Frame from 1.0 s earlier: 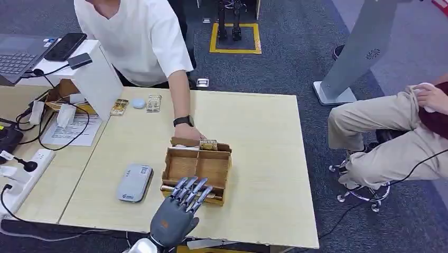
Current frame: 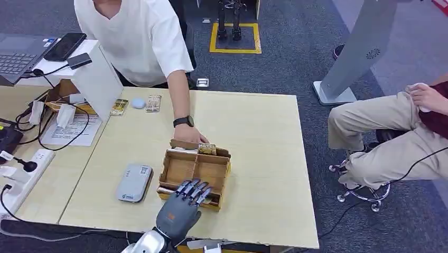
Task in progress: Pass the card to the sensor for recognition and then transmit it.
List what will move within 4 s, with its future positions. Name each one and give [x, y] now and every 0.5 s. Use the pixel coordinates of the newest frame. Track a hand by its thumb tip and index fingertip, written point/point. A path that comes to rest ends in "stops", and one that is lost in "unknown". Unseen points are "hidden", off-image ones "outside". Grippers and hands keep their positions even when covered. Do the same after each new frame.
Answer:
brown patterned card: [196, 198] hidden hidden [194, 182] [176, 155] [146, 110] [143, 106] [165, 101] [157, 106]
white handheld controller: [422, 97] [421, 97] [426, 91] [432, 65] [416, 54] [385, 52] [398, 50] [442, 62] hidden
gray robot hand: [199, 212]/[211, 189] [198, 210]/[204, 201] [199, 209]/[206, 203] [194, 190]/[192, 184] [173, 155]/[168, 149] [141, 110]/[136, 102] [144, 108]/[137, 99] [145, 136]/[126, 87] [144, 147]/[82, 120]
human hand with watch on the left: [176, 145]/[197, 150] [175, 146]/[196, 151] [176, 148]/[197, 152] [175, 148]/[196, 152] [167, 136]/[180, 141] [155, 117]/[153, 122] [148, 108]/[150, 115] [161, 97]/[166, 103] [151, 99]/[156, 103]
human hand on the right: [411, 87]/[410, 94] [410, 87]/[410, 94] [421, 80]/[417, 85] [426, 58]/[420, 66] [408, 49]/[403, 58] [376, 48]/[374, 57] [389, 44]/[387, 55] [434, 57]/[431, 68] outside

